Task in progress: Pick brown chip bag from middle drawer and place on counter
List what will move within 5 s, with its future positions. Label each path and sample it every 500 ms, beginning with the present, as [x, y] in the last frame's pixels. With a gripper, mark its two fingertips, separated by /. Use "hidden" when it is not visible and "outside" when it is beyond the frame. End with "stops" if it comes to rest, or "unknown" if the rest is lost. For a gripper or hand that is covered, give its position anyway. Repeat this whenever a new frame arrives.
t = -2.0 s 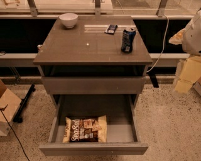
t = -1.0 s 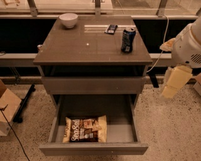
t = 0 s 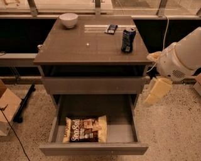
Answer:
robot gripper: [147, 57]/[145, 105] [140, 66]/[137, 111] [132, 75]/[129, 117] [125, 82]/[122, 121] [119, 87]/[115, 123] [114, 92]/[110, 124] [110, 96]/[106, 126] [107, 100]/[103, 128] [106, 101]/[102, 128] [101, 102]/[96, 128] [95, 105]/[90, 129]

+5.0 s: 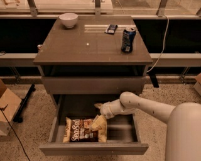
brown chip bag: [85, 130] [85, 130] [85, 130] [85, 131] [87, 131] [92, 127] [99, 122] [102, 115] [107, 105] [113, 89] [116, 67]
robot gripper: [95, 105]/[90, 129] [90, 110]/[86, 130] [86, 114]/[83, 132] [84, 120]/[82, 129] [85, 123]/[84, 126] [90, 119]/[90, 122] [95, 113]/[95, 116] [99, 107]/[99, 110] [103, 96]/[103, 99] [106, 80]/[106, 83] [109, 55]/[109, 59]

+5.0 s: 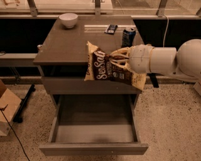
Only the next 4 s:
brown chip bag: [116, 67] [112, 62] [103, 47] [89, 36] [75, 31] [73, 29] [74, 26] [76, 31] [80, 42]
robot gripper: [109, 55]/[109, 59] [106, 50]/[106, 54] [99, 34]/[98, 38] [84, 25]/[84, 29] [71, 19]/[71, 24] [67, 18]/[67, 22] [68, 16]/[68, 20] [68, 15]/[68, 24] [68, 10]/[66, 30]

